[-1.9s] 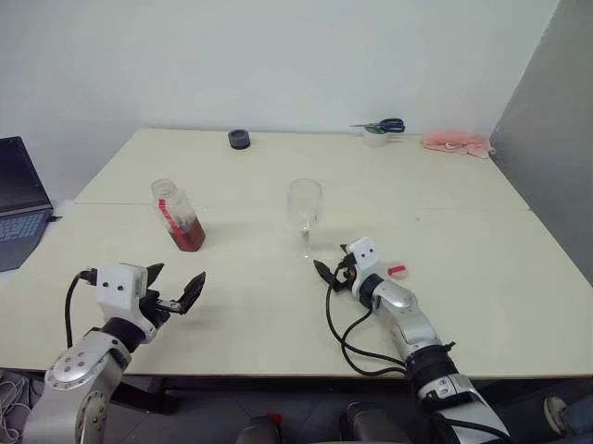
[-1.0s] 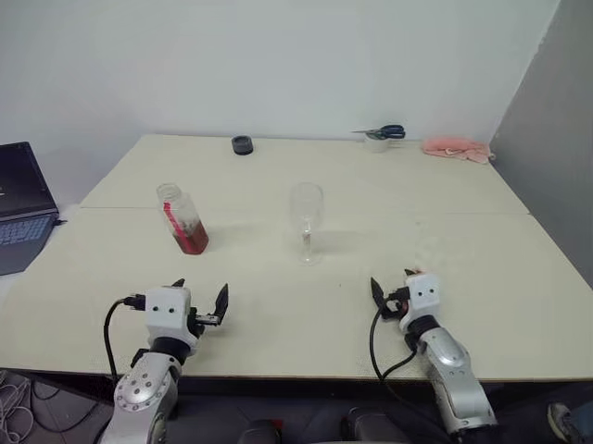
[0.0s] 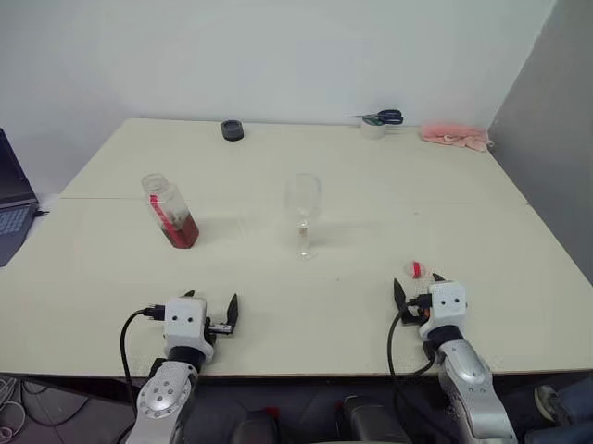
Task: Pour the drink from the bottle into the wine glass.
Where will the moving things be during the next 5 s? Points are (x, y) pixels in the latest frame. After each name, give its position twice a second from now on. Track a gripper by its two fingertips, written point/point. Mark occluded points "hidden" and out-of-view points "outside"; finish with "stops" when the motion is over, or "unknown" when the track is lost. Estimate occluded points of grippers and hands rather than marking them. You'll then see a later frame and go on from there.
clear bottle with red stripe: (171, 213) (160, 212) (165, 216) (172, 220) (178, 225) (176, 220) (171, 214) (168, 209) (165, 205) stops
clear cap with red stripe: (415, 269) hidden hidden hidden (421, 276) (422, 273) (423, 268) (427, 267) (430, 266) hidden hidden
left gripper: (194, 290)/(235, 293) (177, 285)/(220, 289) (179, 285)/(221, 289) (186, 289)/(228, 292) (193, 293)/(234, 296) (195, 291)/(237, 294) (197, 290)/(239, 292) (182, 280)/(224, 284) (167, 271)/(208, 277) (155, 256)/(198, 264) (144, 242)/(187, 250)
right gripper: (395, 278)/(433, 273) (363, 256)/(397, 247) (364, 262)/(398, 253) (377, 272)/(413, 265) (390, 282)/(428, 277) (394, 284)/(432, 278) (395, 284)/(433, 277) (368, 272)/(402, 257) (344, 260)/(372, 238) (332, 262)/(354, 235) (321, 265)/(336, 232)

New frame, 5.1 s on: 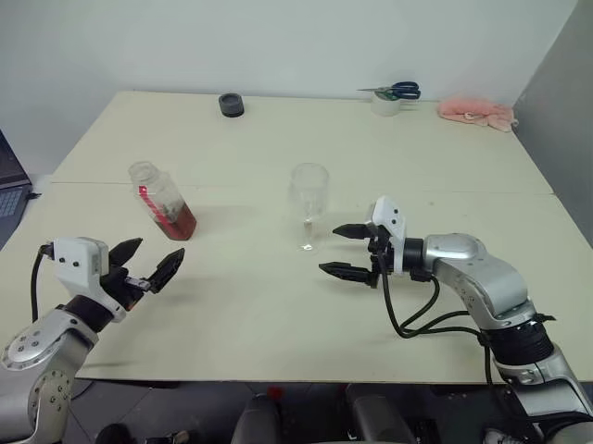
clear bottle with red stripe: (163, 203) (163, 201) (164, 199) (169, 196) (172, 194) (186, 173) (239, 106) (263, 113) (280, 116) (284, 107) (284, 111)
left gripper: (142, 239)/(184, 248) (106, 215)/(156, 221) (115, 196)/(165, 203) (130, 185)/(179, 191) (144, 175)/(189, 180) (165, 154)/(198, 160) (229, 81)/(258, 107) (272, 95)/(280, 129) (302, 106)/(294, 145) (305, 100)/(295, 140) (307, 105)/(295, 144)
right gripper: (319, 265)/(333, 231) (344, 239)/(354, 199) (335, 188)/(345, 143) (330, 192)/(341, 147) (328, 193)/(339, 149) (337, 196)/(352, 154) (362, 208)/(383, 172) (360, 210)/(387, 179) (357, 211)/(388, 182) stops

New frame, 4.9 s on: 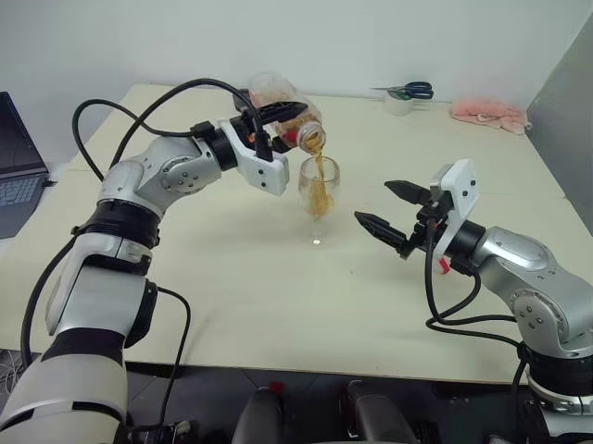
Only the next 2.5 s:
clear bottle with red stripe: (285, 111) (281, 111) (276, 111) (206, 144) (208, 173) (203, 174)
left gripper: (308, 105)/(296, 144) (302, 105)/(291, 144) (287, 89)/(290, 127) (183, 124)/(214, 128) (176, 148)/(220, 154) (155, 159)/(198, 164)
right gripper: (354, 213)/(385, 183) (354, 211)/(384, 181) (352, 206)/(381, 176) (342, 184)/(372, 152) (334, 186)/(359, 151) (332, 187)/(357, 152)

